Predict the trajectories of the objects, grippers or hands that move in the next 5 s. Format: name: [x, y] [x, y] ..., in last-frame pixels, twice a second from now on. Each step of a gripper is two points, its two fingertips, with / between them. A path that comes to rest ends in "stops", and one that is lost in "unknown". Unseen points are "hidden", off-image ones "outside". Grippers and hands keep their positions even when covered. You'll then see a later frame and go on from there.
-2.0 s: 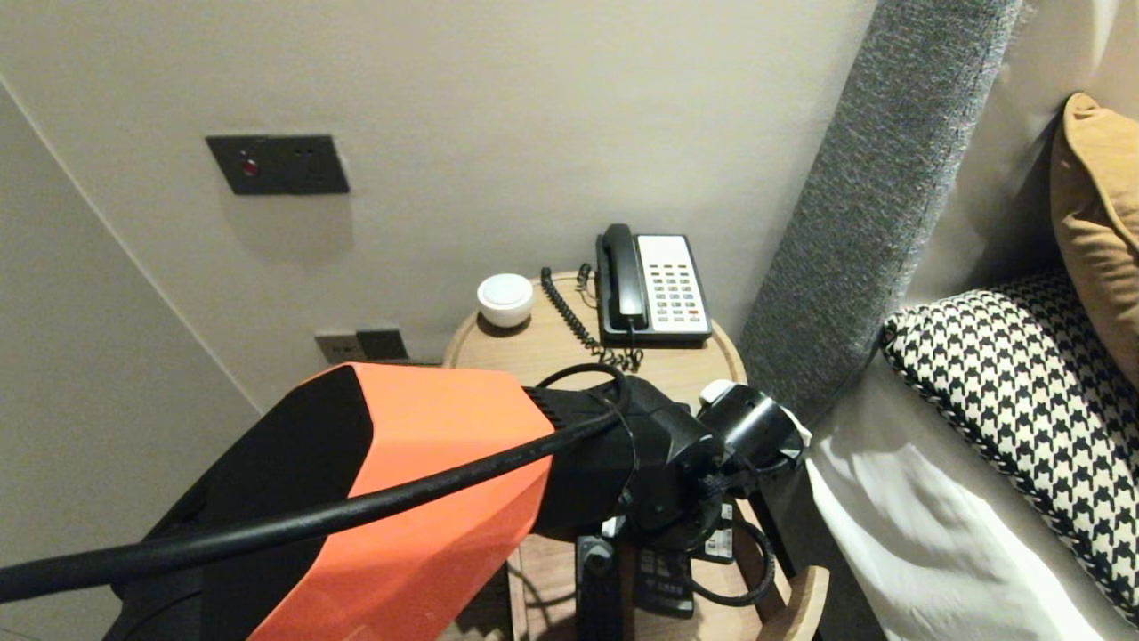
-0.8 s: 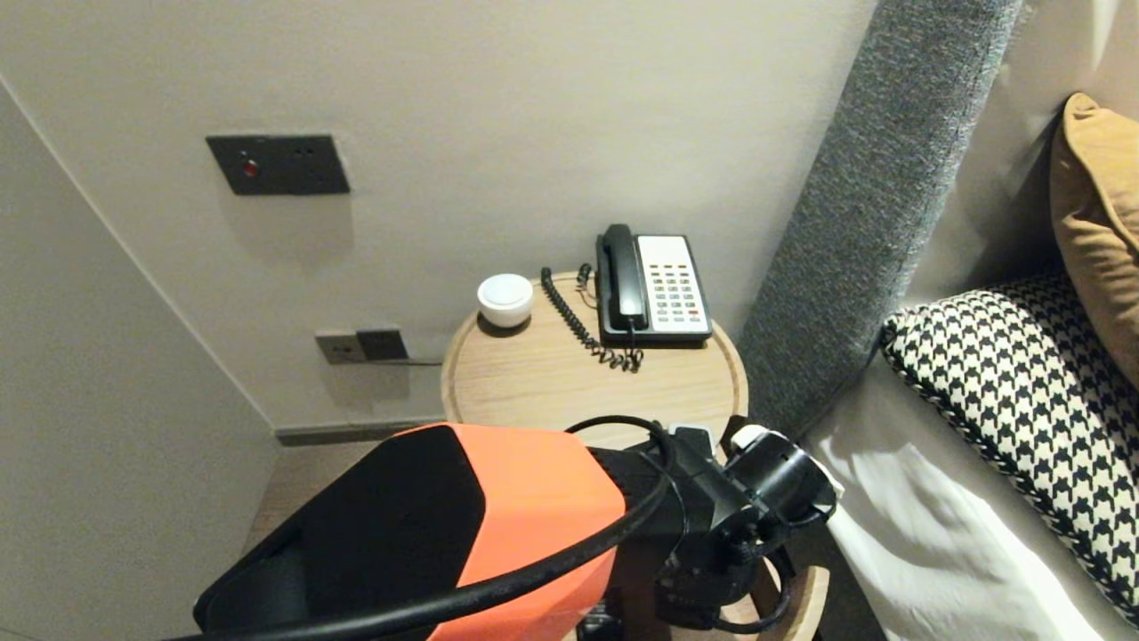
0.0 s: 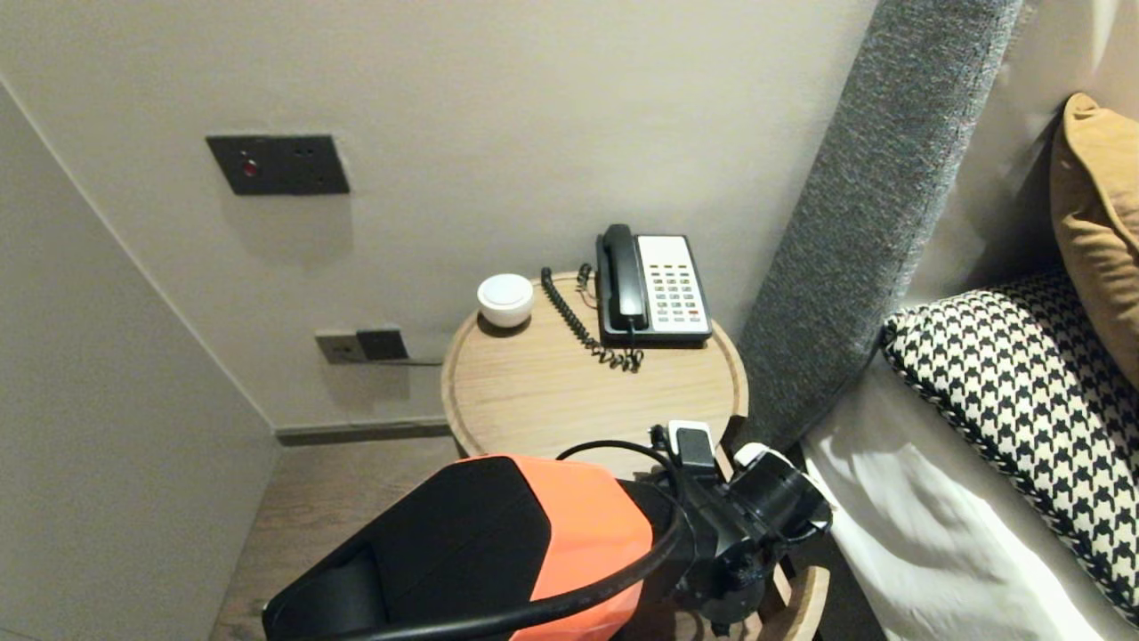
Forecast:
robot's left gripper: [648, 504]/[688, 508] [656, 496]/[695, 502] [655, 506]/[693, 511] [647, 516]/[685, 521] [635, 532]/[674, 536] [634, 538]/[673, 542] [629, 536]/[681, 541] [630, 526]/[702, 535] [624, 533]/[713, 548] [601, 519]/[705, 536] [546, 476]/[633, 482]

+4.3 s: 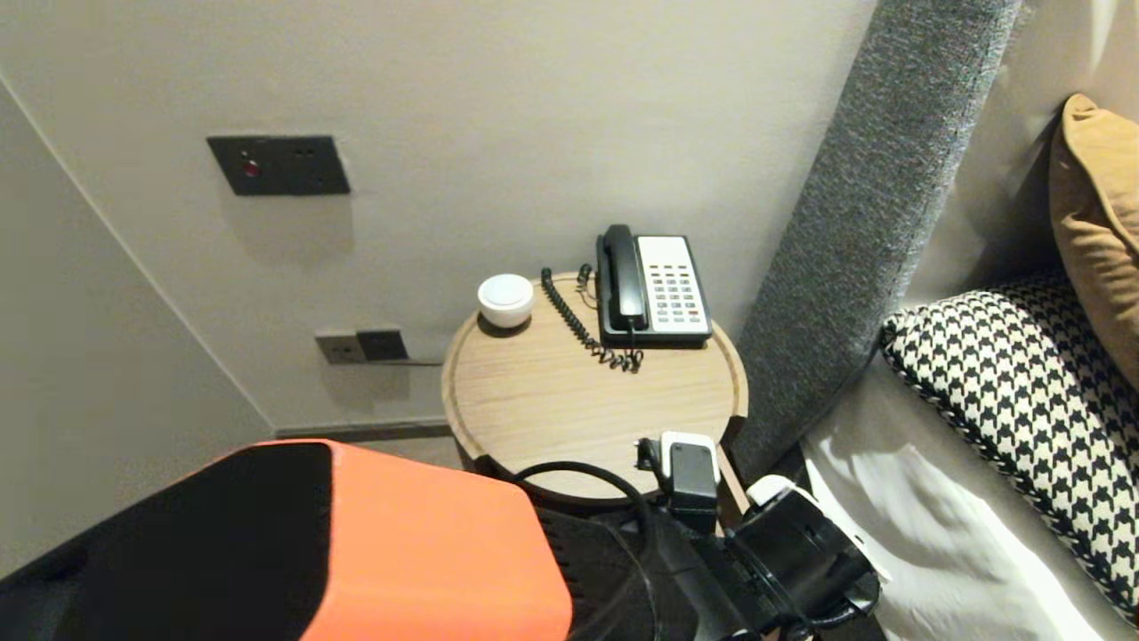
wooden nightstand drawer: [641, 584] [641, 584] [641, 584] [641, 584] [641, 584] [641, 584] [641, 584] [640, 583] [634, 566] [621, 530] [612, 503]
gray remote with light buttons: hidden hidden hidden [657, 566] [657, 566] [657, 566] [657, 566] [657, 566] [651, 548] [638, 512] [632, 491]
black remote with round pad: hidden hidden hidden [596, 579] [596, 579] [596, 579] [596, 579] [596, 578] [592, 561] [583, 524] [578, 502]
robot's left gripper: [613, 522]/[713, 539] [562, 490]/[670, 500] [494, 488]/[543, 491] [447, 564]/[449, 564] outside outside outside outside outside [499, 598]/[501, 598] [493, 552]/[495, 552]

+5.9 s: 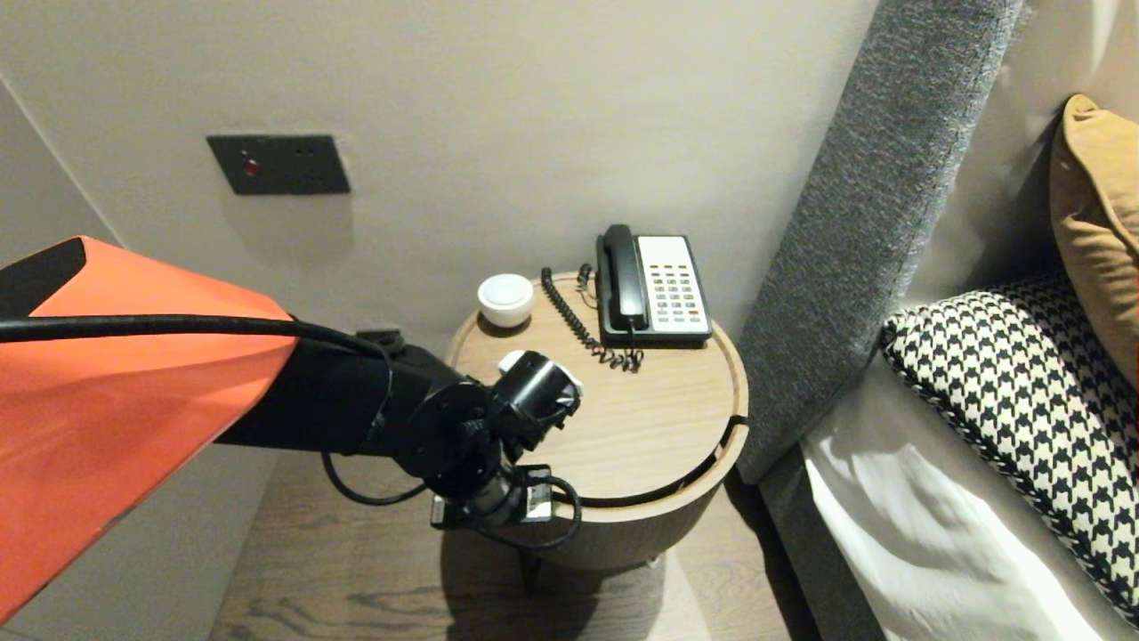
robot's left gripper: [508, 512]/[510, 512] [504, 494]/[505, 494] [496, 500]/[498, 500] [415, 554]/[418, 554] [253, 459]/[255, 458] [24, 416]/[27, 415] outside outside outside outside outside

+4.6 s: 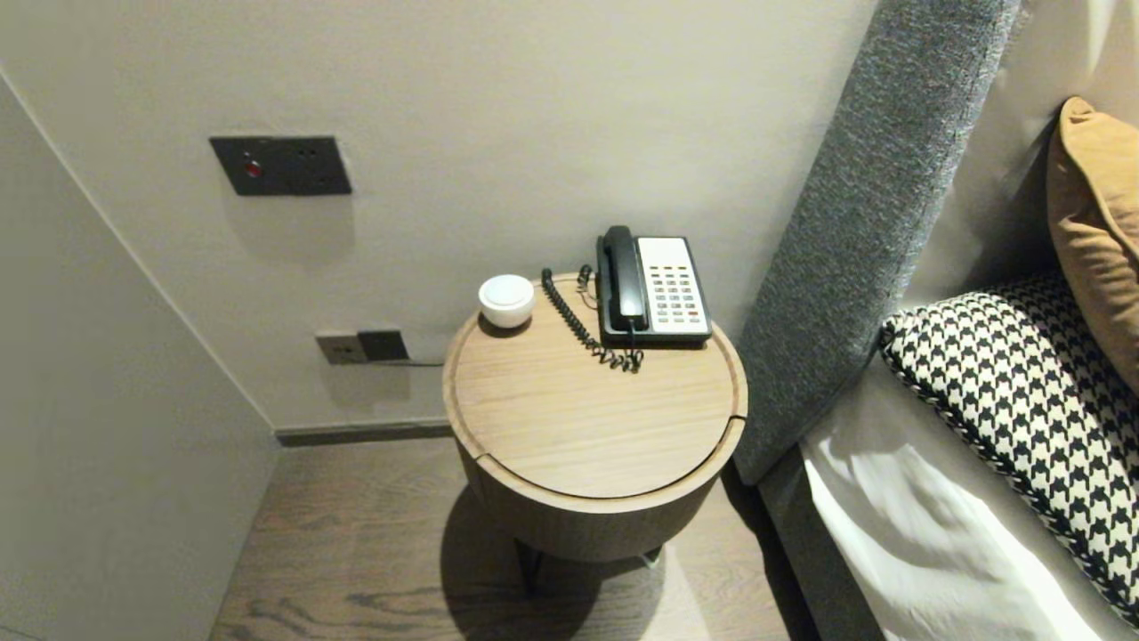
robot's right gripper: outside outside outside outside outside outside outside outside [975, 394]/[979, 394] [861, 422]/[863, 421] [776, 423]/[779, 423]

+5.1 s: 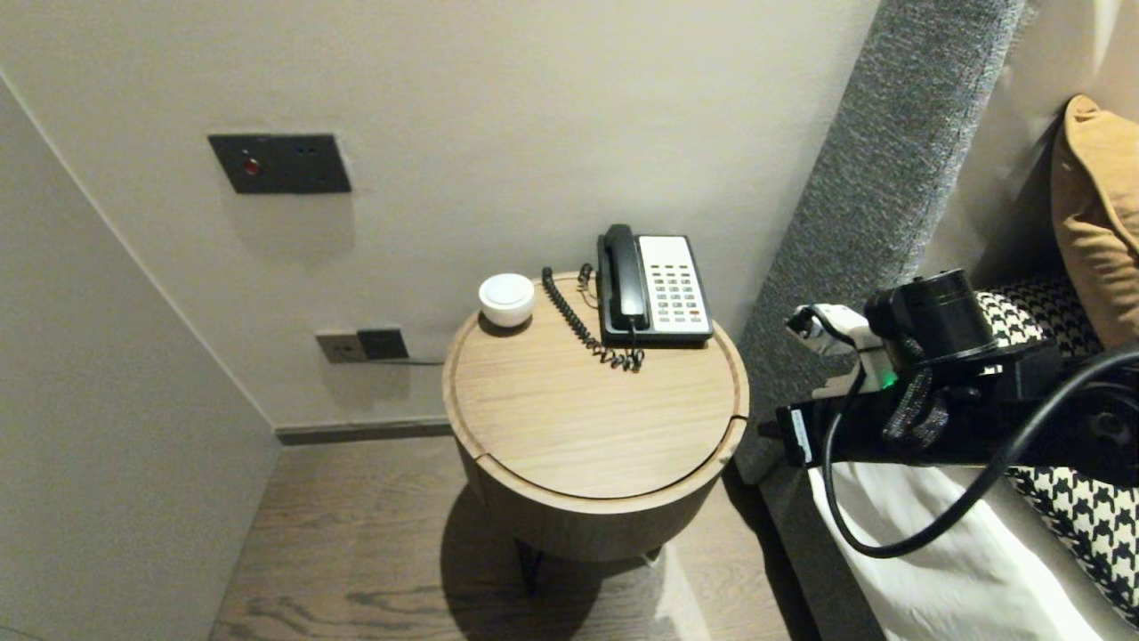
wooden nightstand drawer: [596, 454] [596, 454] [596, 454] [597, 457] [600, 466] [602, 474] [610, 500] [621, 533] [632, 564] [639, 581] [641, 584]
gray remote with light buttons: hidden hidden hidden hidden hidden hidden hidden [640, 515] [650, 546] [656, 564] [657, 566]
black remote with round pad: hidden hidden hidden hidden hidden hidden hidden [585, 526] [591, 556] [595, 575] [596, 579]
robot's right gripper: [760, 428]/[763, 428] [729, 438]/[731, 438] [726, 449]/[728, 449] [725, 449]/[727, 448] [720, 445]/[722, 444] [724, 459]/[726, 458] [738, 489]/[741, 488] [752, 538]/[754, 537] [765, 581]/[767, 580] [790, 622]/[792, 620] [808, 635]/[811, 633]

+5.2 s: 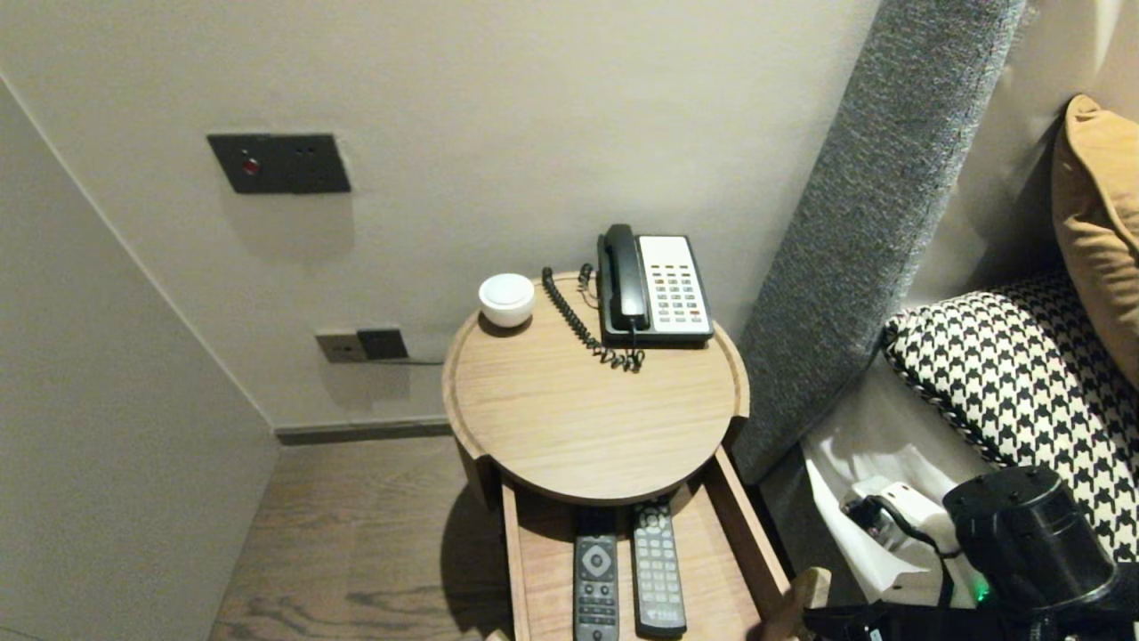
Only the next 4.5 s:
robot's right gripper: [809, 619]/[812, 618] [843, 523]/[846, 522] [936, 446]/[939, 445] [1008, 493]/[1011, 492] [977, 531]/[980, 530] [817, 489]/[820, 487] [724, 508]/[760, 497] [665, 542]/[731, 523] [652, 550]/[730, 526] [640, 563]/[721, 538]

